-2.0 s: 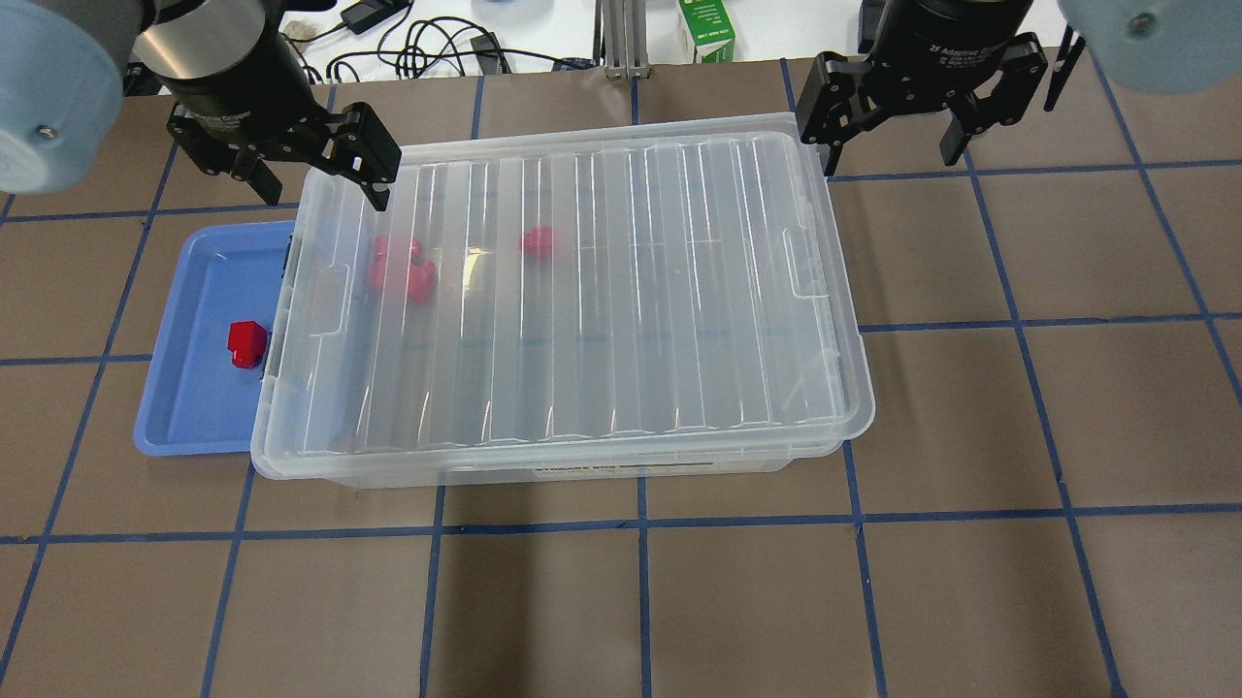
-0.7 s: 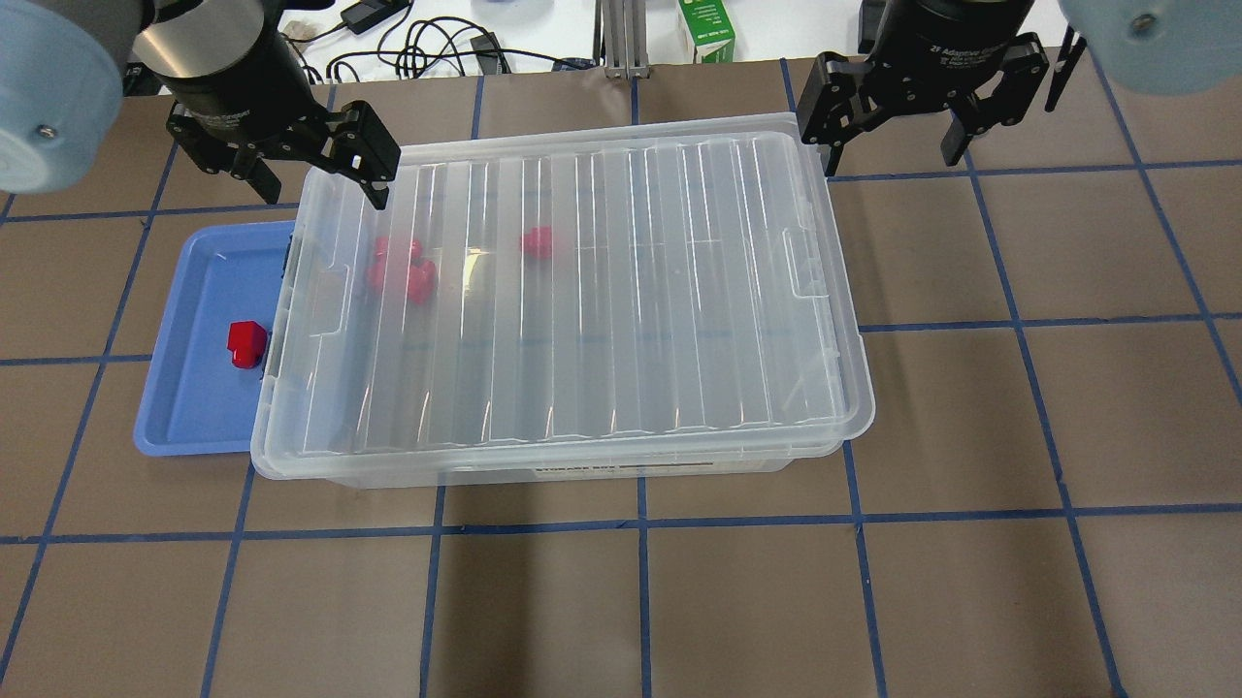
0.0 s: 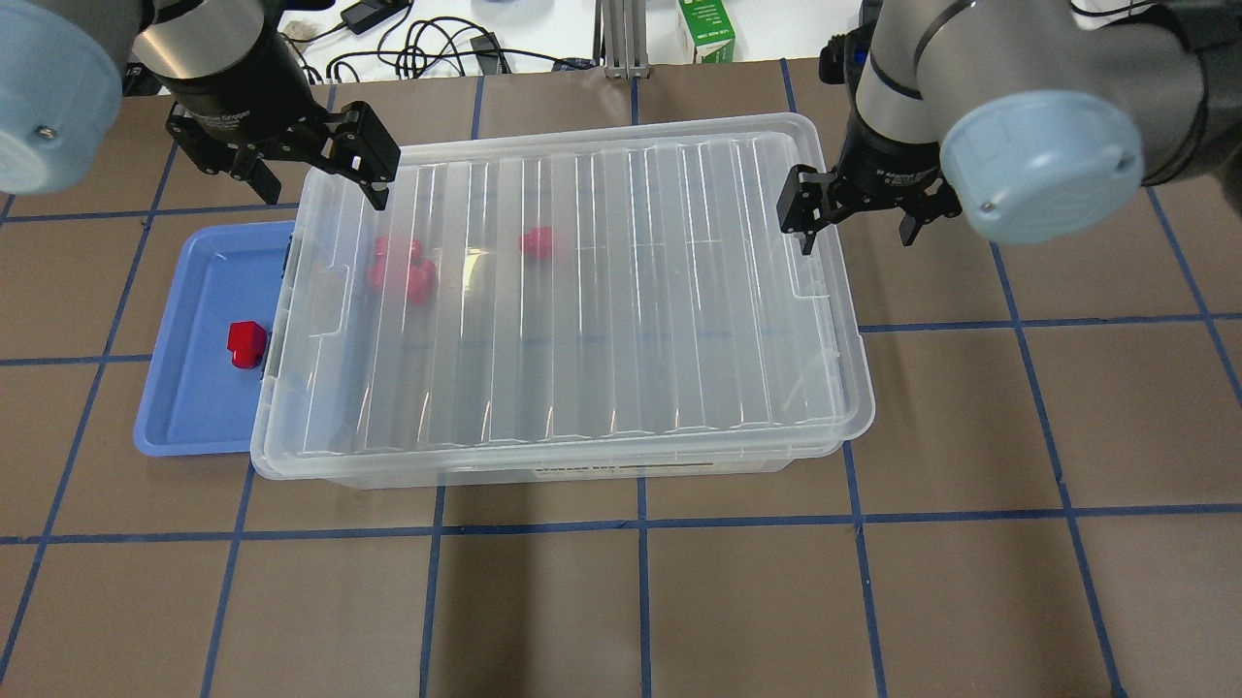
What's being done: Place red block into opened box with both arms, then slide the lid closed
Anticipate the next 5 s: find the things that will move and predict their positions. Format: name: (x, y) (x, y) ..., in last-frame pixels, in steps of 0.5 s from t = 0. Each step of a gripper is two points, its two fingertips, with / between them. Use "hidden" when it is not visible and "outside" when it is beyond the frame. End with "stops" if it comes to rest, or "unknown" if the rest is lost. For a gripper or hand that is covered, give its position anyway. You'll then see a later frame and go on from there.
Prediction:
clear plastic lid: (563, 293) (568, 292) (605, 289) (658, 286) (716, 281) (763, 279) stops
red block: (246, 343) (246, 343) (246, 343) (246, 343) (246, 343) (246, 343) (246, 343) (246, 343) (245, 345) (229, 316) (199, 248)
robot's left gripper: (281, 197)/(379, 201) (280, 197)/(379, 201) (262, 189)/(363, 193) (226, 204)/(320, 209) (140, 232)/(220, 239) (138, 270)/(208, 271) (166, 310)/(228, 310) (202, 332)/(259, 331) (215, 342)/(266, 339) (228, 335)/(252, 334) (187, 249)/(212, 249)
robot's right gripper: (813, 239)/(906, 232) (806, 263)/(889, 256) (838, 253)/(921, 243) (908, 244)/(992, 233) (967, 239)/(1053, 228) (1019, 233)/(1110, 220) (1028, 228)/(1122, 215) (936, 164)/(1034, 163) (847, 173)/(954, 170) stops

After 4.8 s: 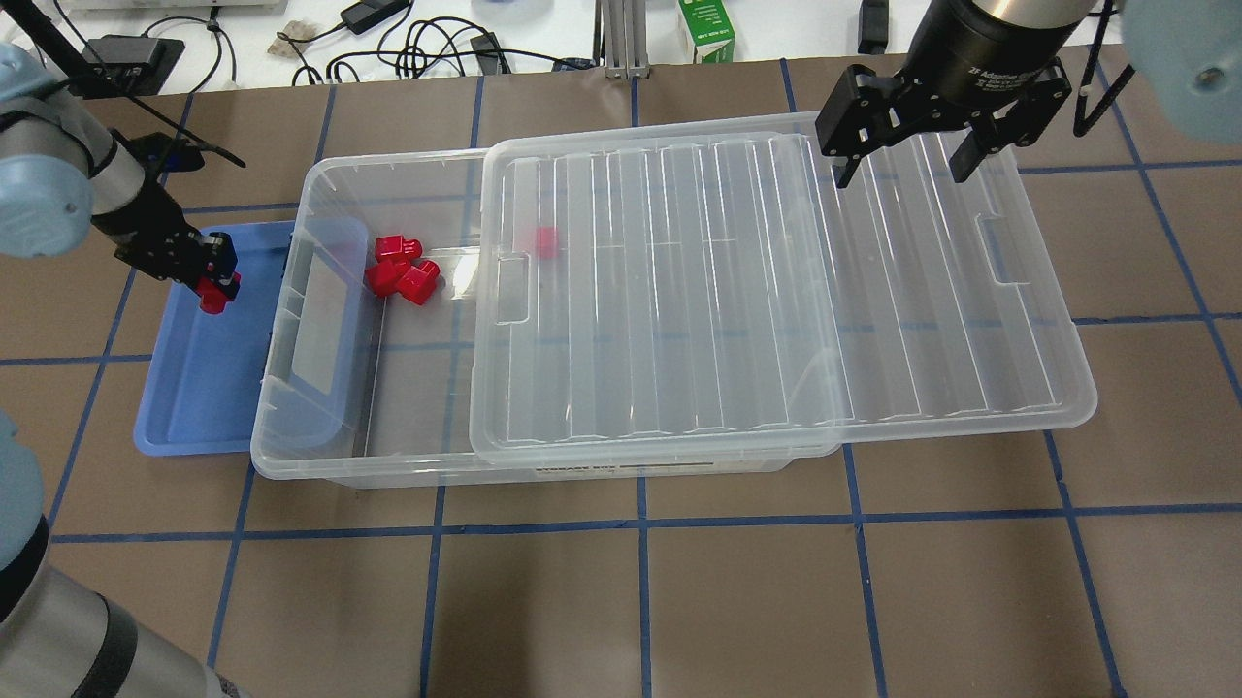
clear plastic lid: (772, 279) (772, 279) (772, 279) (772, 279) (772, 279) (772, 279) (772, 279) (772, 279) (772, 279) (769, 279) (687, 286)
red block: (215, 291) (197, 215) (290, 243) (349, 267) (383, 327) (411, 373) (425, 390) stops
robot's left gripper: (210, 293)/(234, 292) (188, 208)/(215, 208) (307, 238)/(337, 236) (360, 298)/(389, 296) (388, 347)/(415, 344) (398, 379)/(425, 377) (376, 375)/(434, 369) (334, 295)/(414, 288) (304, 215)/(399, 215) (279, 201)/(380, 202) (283, 203)/(384, 204)
robot's right gripper: (843, 177)/(950, 173) (843, 177)/(950, 173) (843, 177)/(950, 173) (843, 177)/(950, 173) (924, 161)/(1032, 159) (1085, 163)/(1192, 153) (1147, 193)/outside (1118, 230)/(1208, 219) (1082, 263)/(1165, 254) (1055, 271)/(1136, 262) (976, 267)/(1056, 256)

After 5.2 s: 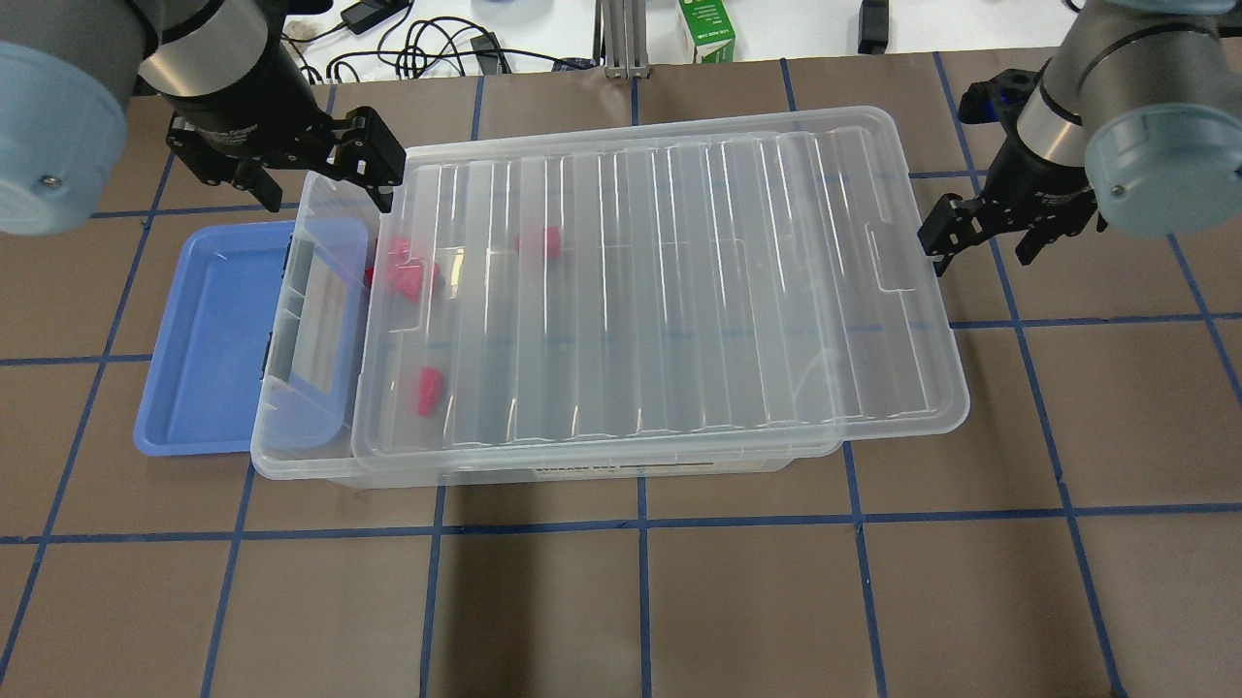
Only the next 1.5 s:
clear plastic lid: (652, 289) (571, 293) stops
robot's right gripper: (938, 266)/(1019, 256) (859, 257)/(940, 246) (860, 215)/(946, 203) (825, 162)/(926, 147)

